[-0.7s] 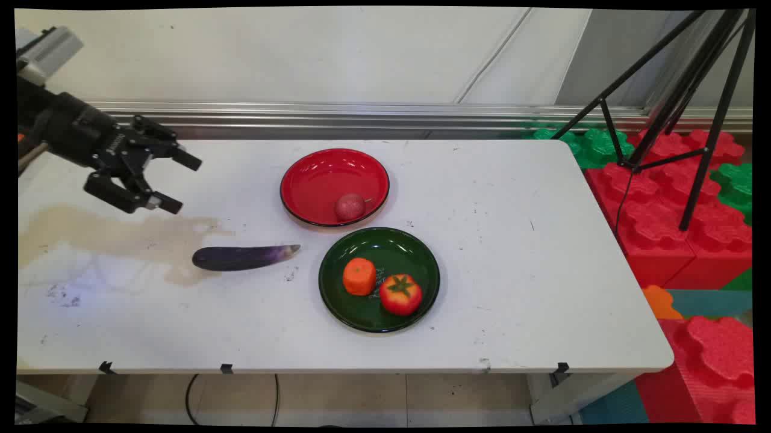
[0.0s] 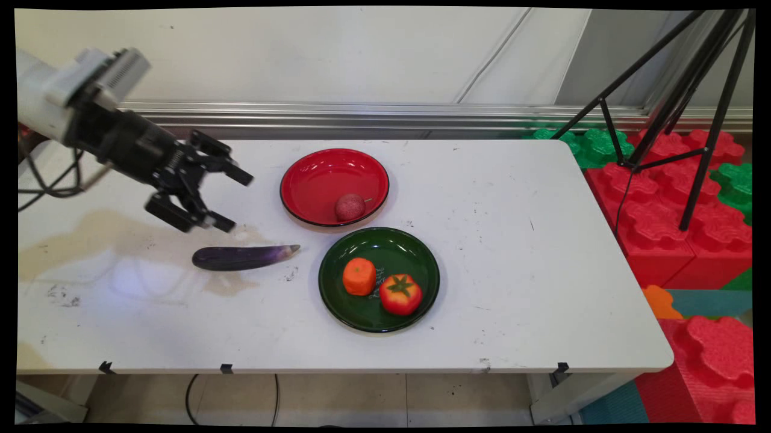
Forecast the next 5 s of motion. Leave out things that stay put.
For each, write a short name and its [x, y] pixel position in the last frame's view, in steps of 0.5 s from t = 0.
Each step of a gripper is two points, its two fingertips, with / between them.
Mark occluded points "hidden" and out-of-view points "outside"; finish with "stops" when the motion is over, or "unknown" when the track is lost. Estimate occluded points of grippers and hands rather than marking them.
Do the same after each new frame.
orange carrot chunk: [359, 277] [359, 277] [359, 277] [359, 277] [359, 277] [359, 277] [360, 276] [361, 275] [357, 267] [344, 254] [325, 238]
black robot gripper: [251, 182]/[233, 227] [289, 209]/[274, 255] [320, 230]/[307, 276] [338, 241]/[326, 285] [348, 245]/[336, 289] [358, 250]/[347, 293] [364, 254]/[356, 293] [365, 259]/[362, 288] [360, 252]/[359, 280] [348, 237]/[346, 266] [330, 221]/[326, 250]

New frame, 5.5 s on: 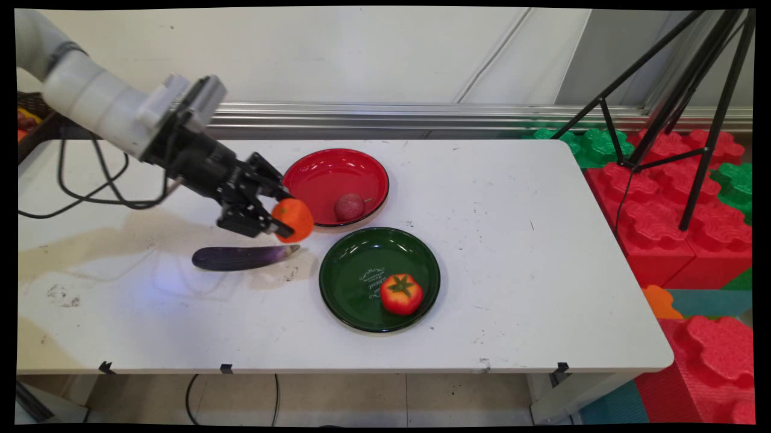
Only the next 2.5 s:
orange carrot chunk: [292, 220] [260, 207] [247, 202] [239, 202] [245, 215] [248, 220]
black robot gripper: [296, 203]/[292, 233] [266, 190]/[260, 220] [252, 188]/[247, 215] [242, 189]/[239, 214] [249, 200]/[245, 225] [254, 200]/[248, 230]

